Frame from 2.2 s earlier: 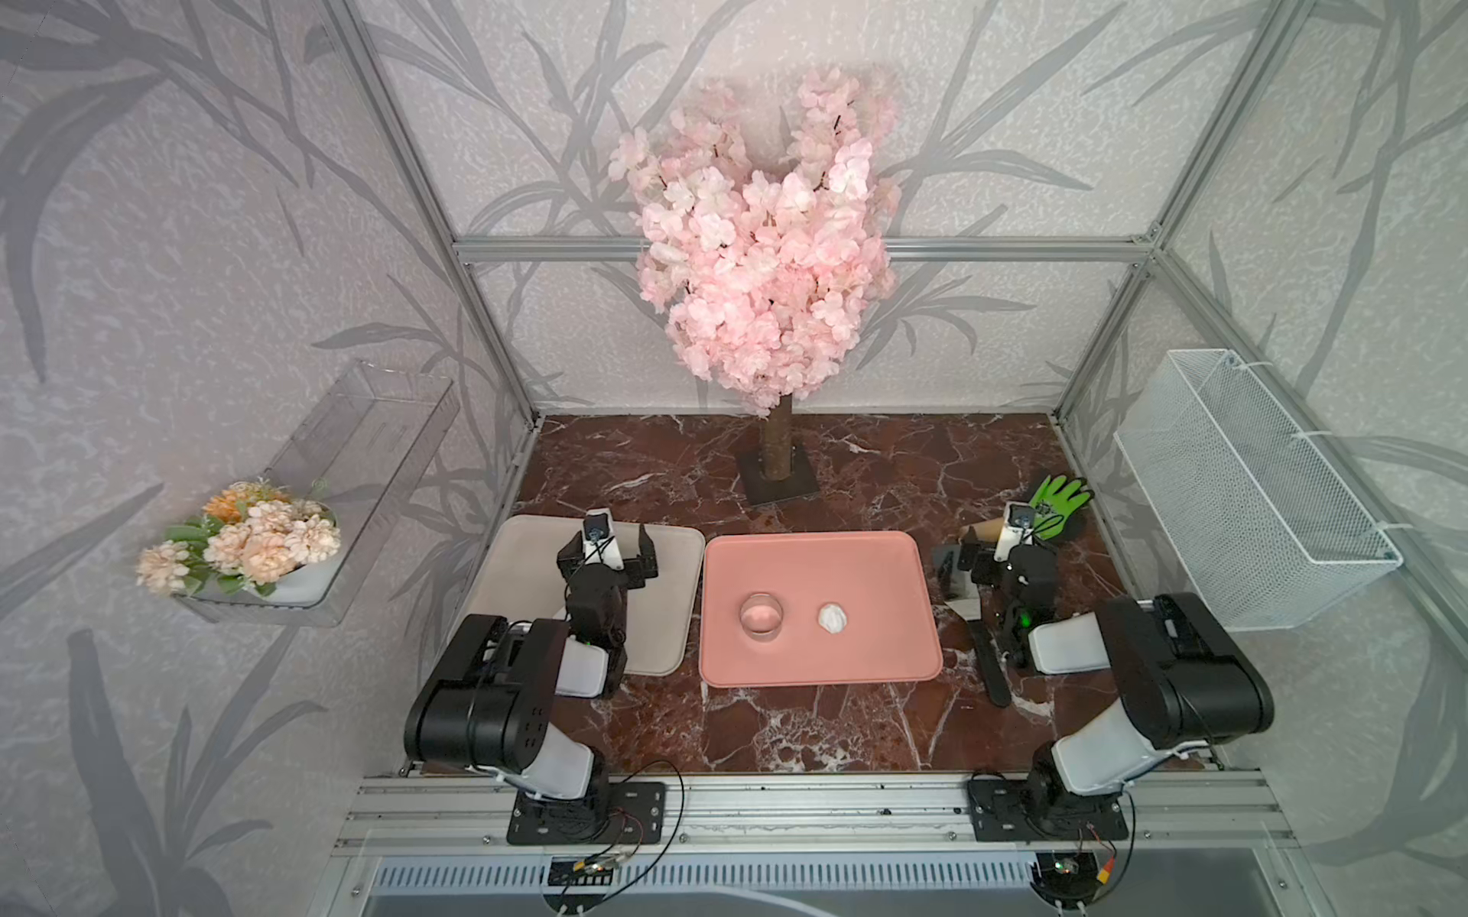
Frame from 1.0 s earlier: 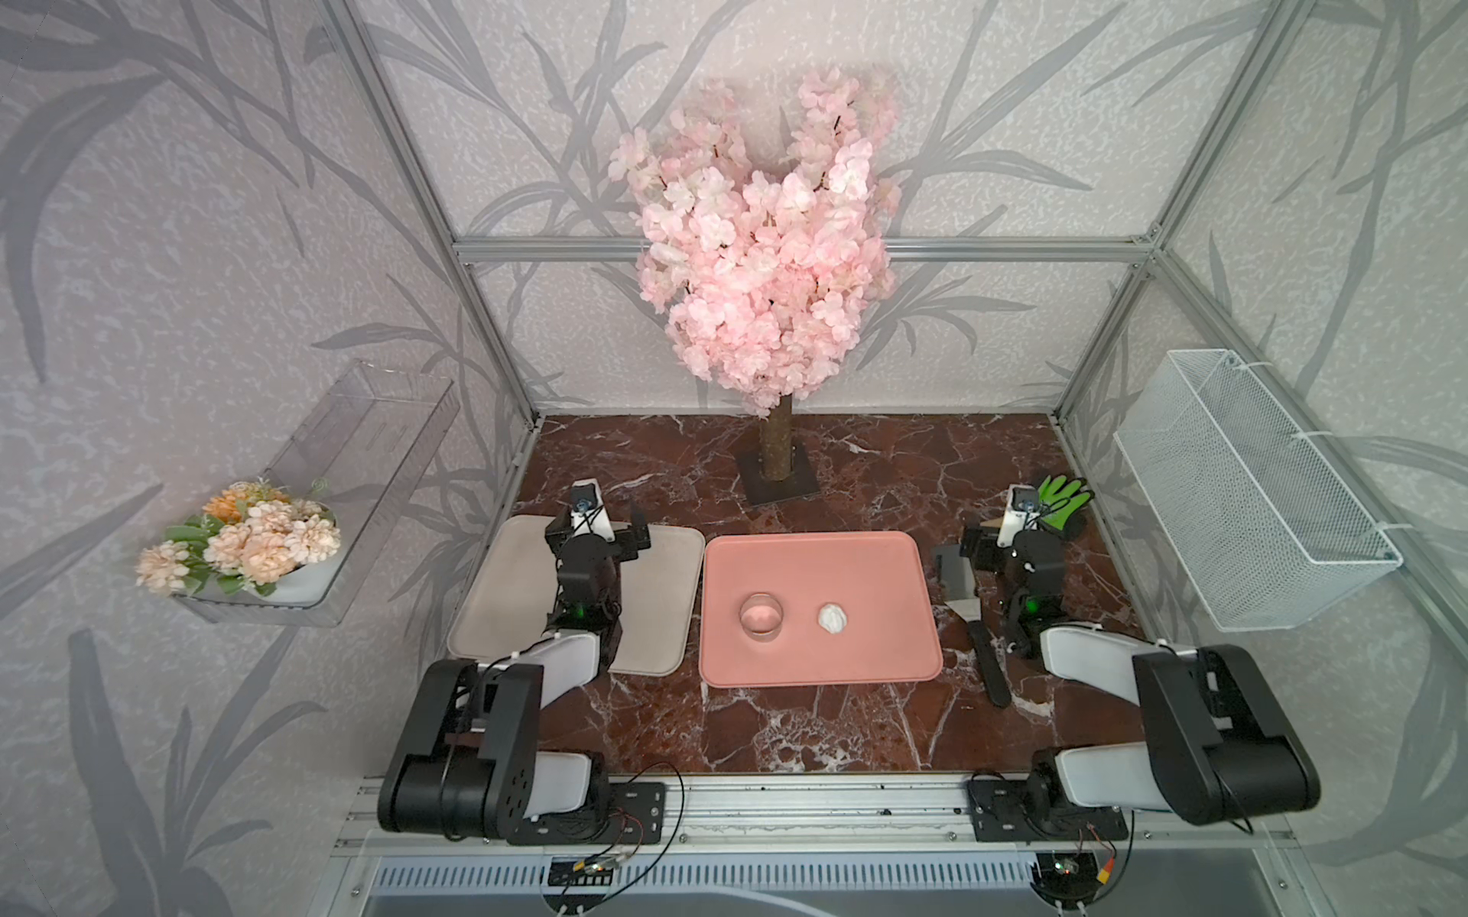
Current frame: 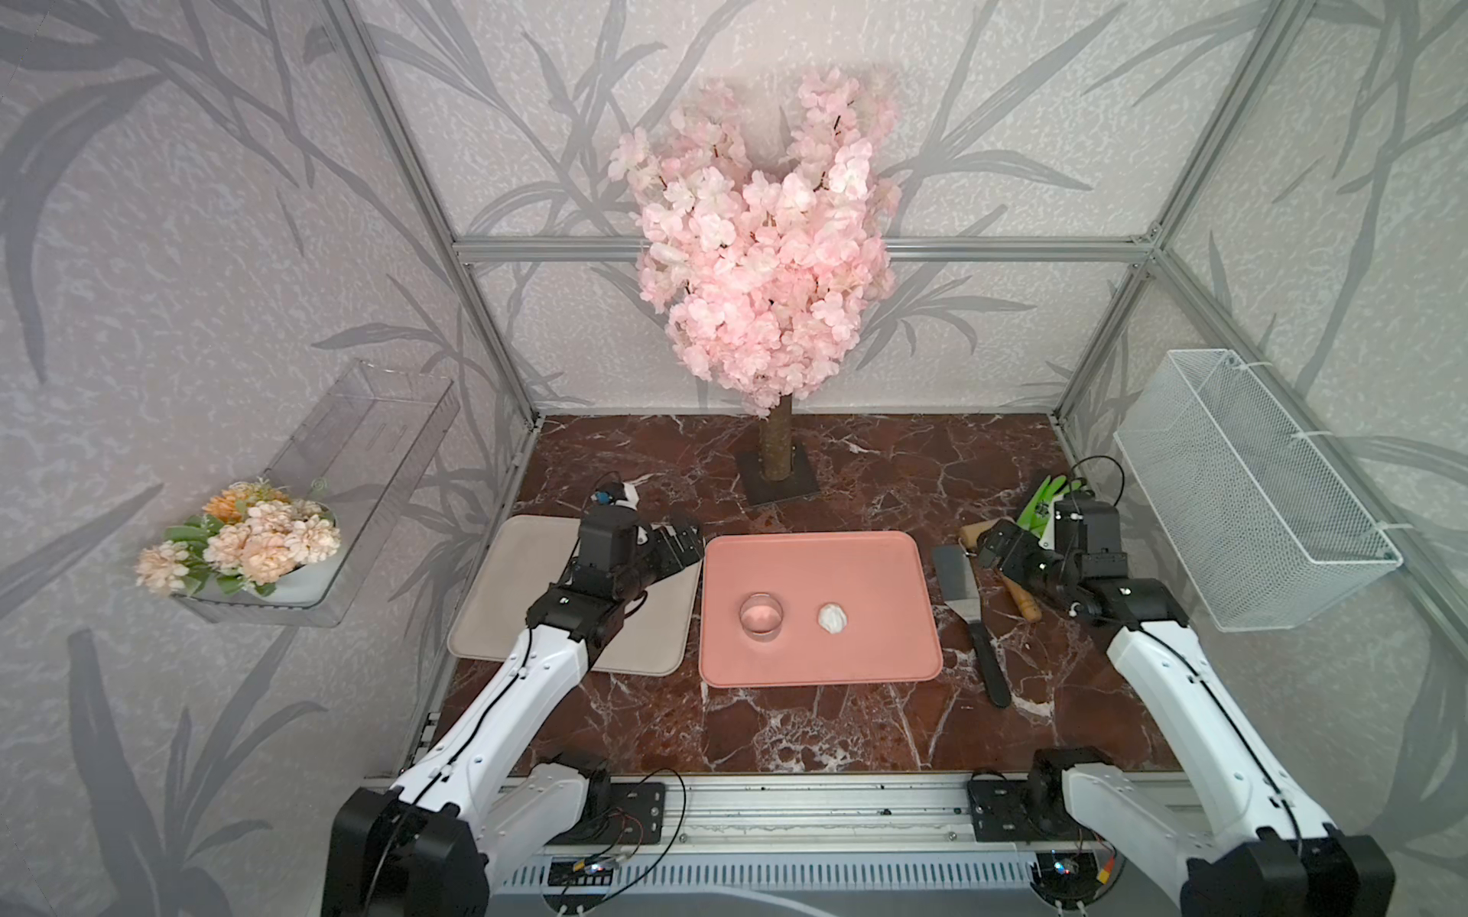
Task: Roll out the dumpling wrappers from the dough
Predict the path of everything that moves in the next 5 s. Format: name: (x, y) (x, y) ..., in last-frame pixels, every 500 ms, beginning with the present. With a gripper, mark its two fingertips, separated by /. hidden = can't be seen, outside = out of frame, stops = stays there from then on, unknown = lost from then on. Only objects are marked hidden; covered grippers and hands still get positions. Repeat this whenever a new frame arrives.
wooden dough roller: (1002, 569) (1002, 569) (1002, 569) (998, 569) (995, 567) (993, 561) (977, 537) (902, 535) (864, 547) (849, 540) (835, 534)
robot's left gripper: (653, 546)/(701, 523) (701, 568)/(748, 550) (705, 567)/(751, 549) (707, 566)/(752, 547) (708, 565)/(753, 546) (708, 565)/(753, 546) (716, 546)/(759, 528) (757, 532)/(791, 524) (790, 536)/(814, 532) (803, 544)/(823, 542) (804, 542)/(818, 540)
robot's right gripper: (981, 537)/(1033, 570) (1006, 575)/(1052, 606) (997, 564)/(1040, 587) (988, 577)/(1020, 592) (984, 582)/(1005, 590) (982, 582)/(999, 588) (976, 551)/(993, 556) (897, 563)/(912, 558) (869, 582)/(883, 574) (856, 574)/(871, 565) (845, 575)/(859, 565)

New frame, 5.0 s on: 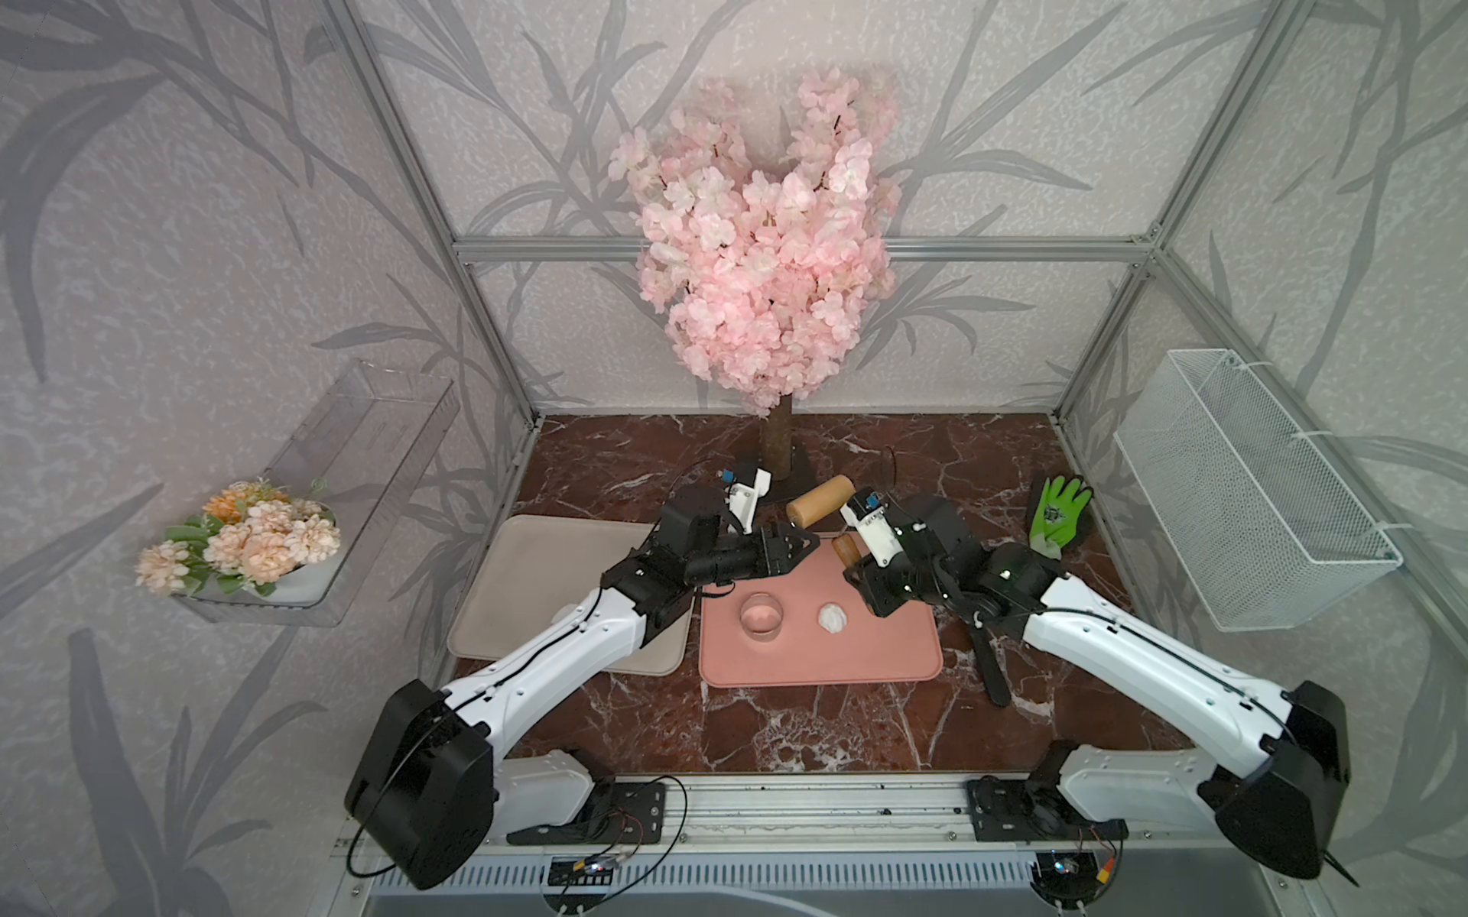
wooden dough roller: (835, 534) (828, 532) (826, 532) (814, 531) (795, 519) (781, 503) (779, 502) (777, 501) (775, 500) (776, 501) (800, 512)
robot's left gripper: (804, 542)/(818, 540) (807, 536)/(816, 534) (810, 531)/(812, 531) (800, 534)/(802, 534) (774, 526)/(776, 525) (762, 513)/(763, 512) (757, 512)/(758, 511) (755, 512)/(756, 512) (753, 515)/(754, 514) (750, 514)/(751, 513) (751, 529)/(761, 522)
robot's right gripper: (845, 575)/(859, 565) (835, 575)/(850, 566) (829, 575)/(844, 566) (827, 575)/(864, 555) (839, 558)/(865, 554) (815, 540)/(825, 541) (808, 535)/(811, 536) (808, 530)/(811, 532) (806, 526)/(809, 528) (804, 523)/(807, 524) (830, 522)/(836, 524)

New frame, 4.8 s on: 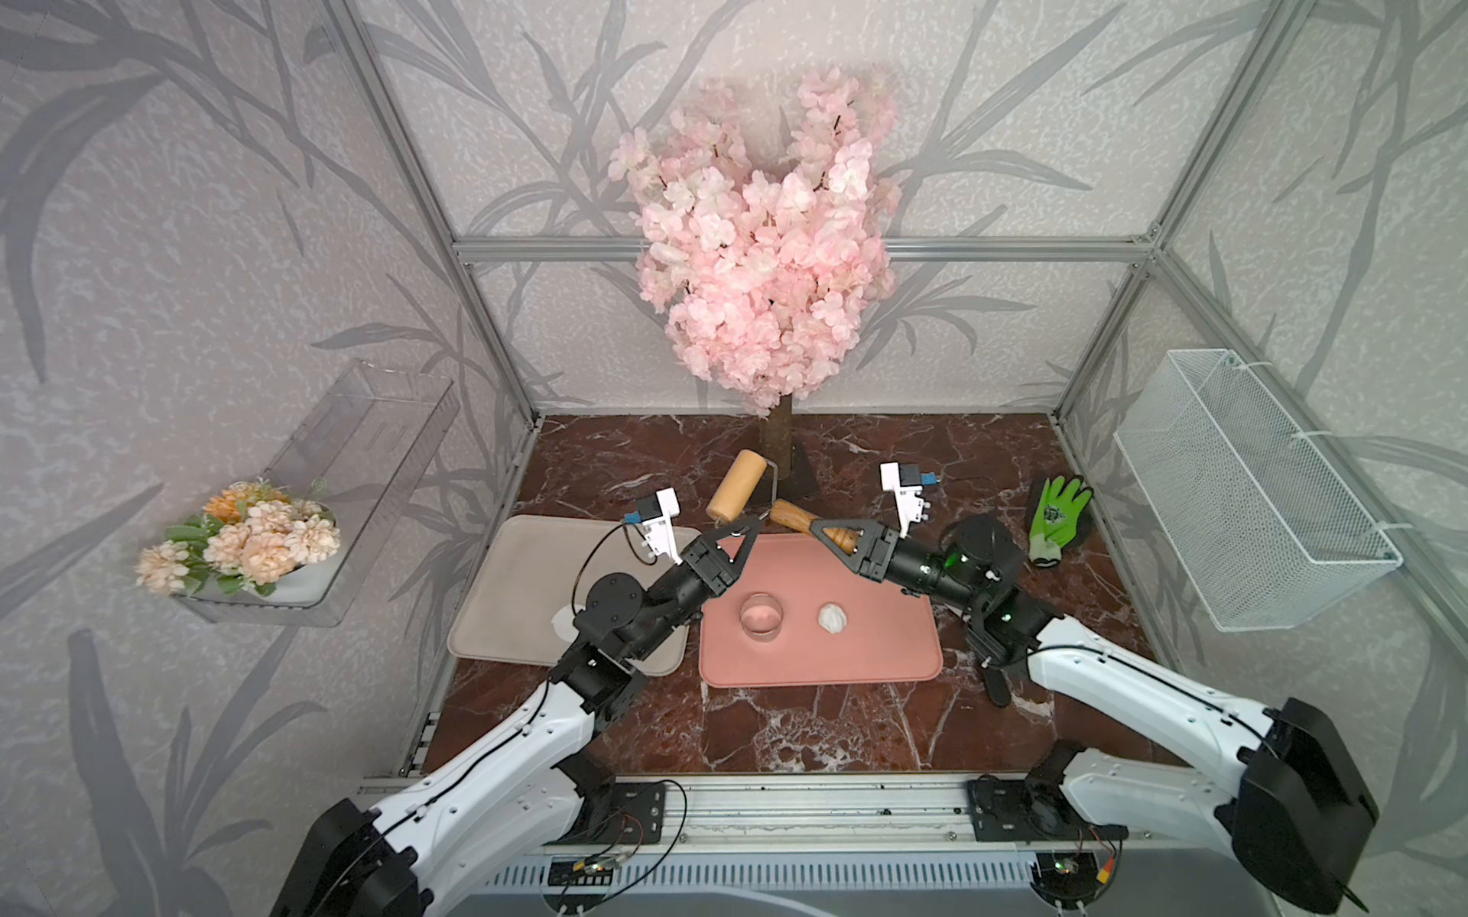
wooden dough roller: (780, 502) (830, 527) (876, 573) (876, 580) (867, 580) (860, 587) (856, 589) (853, 589) (851, 585) (860, 585) (848, 586)
robot's left gripper: (752, 520)/(755, 517) (737, 531)/(759, 520) (703, 566)/(740, 544) (706, 601)/(724, 591) (719, 627)/(725, 623) (723, 631)/(725, 629) stops
robot's right gripper: (814, 523)/(817, 524) (860, 530)/(871, 532) (891, 568)/(907, 567) (890, 571)/(906, 569) (876, 572)/(891, 569) (867, 576)/(882, 573) (863, 578)/(879, 575) (859, 575)/(874, 572) (855, 574)/(871, 570) (868, 573)/(883, 570) (852, 575)/(868, 571)

